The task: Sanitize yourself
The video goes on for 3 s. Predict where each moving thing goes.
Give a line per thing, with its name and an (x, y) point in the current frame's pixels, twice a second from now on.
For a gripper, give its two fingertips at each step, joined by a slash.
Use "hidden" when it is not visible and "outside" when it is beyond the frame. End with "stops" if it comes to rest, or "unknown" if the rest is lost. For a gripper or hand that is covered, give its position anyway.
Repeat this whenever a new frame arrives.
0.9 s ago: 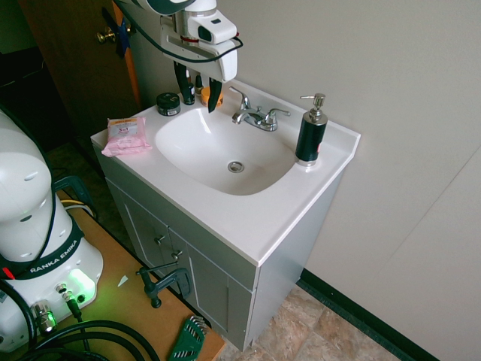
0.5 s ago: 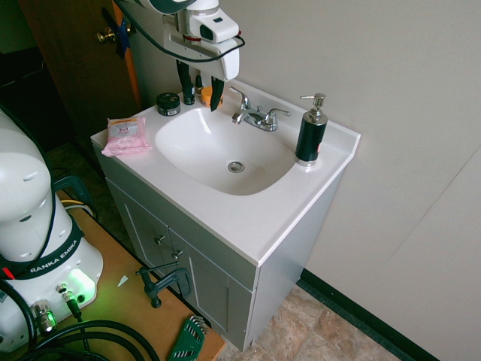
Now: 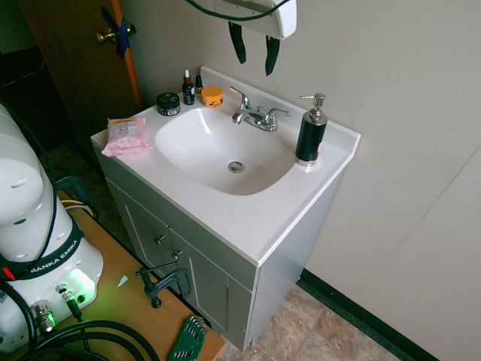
gripper: (270, 73)/(246, 62) (304, 67)/(282, 57) (318, 79)/(306, 73) (322, 86)/(318, 83) (320, 93)/(320, 93) (320, 98)/(320, 98) (306, 61)/(306, 61)

